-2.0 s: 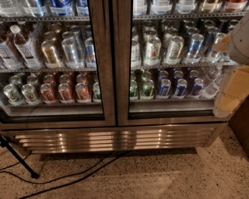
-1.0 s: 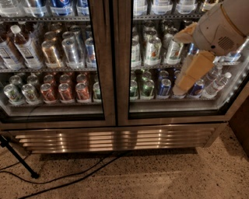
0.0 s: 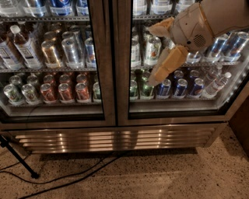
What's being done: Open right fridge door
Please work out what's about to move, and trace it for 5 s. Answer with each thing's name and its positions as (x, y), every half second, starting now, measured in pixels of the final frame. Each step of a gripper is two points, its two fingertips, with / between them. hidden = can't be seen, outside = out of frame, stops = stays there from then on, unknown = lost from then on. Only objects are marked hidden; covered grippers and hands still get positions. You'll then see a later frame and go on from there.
robot gripper: (150, 30)/(151, 83) (143, 14)/(140, 72) (140, 7)/(135, 66) (138, 6)/(133, 65) (134, 3)/(128, 61) (129, 3)/(123, 57) (125, 6)/(118, 50) (123, 7)/(115, 46) stops

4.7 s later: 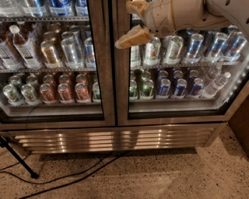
robot gripper: (123, 8)/(116, 45) (122, 8)/(116, 45) (121, 9)/(116, 45) (119, 10)/(115, 45) (118, 11)/(114, 45) (117, 11)/(114, 44) (116, 12)/(113, 44) (115, 12)/(112, 41) (114, 13)/(111, 38) (114, 13)/(113, 26) (114, 14)/(113, 24)

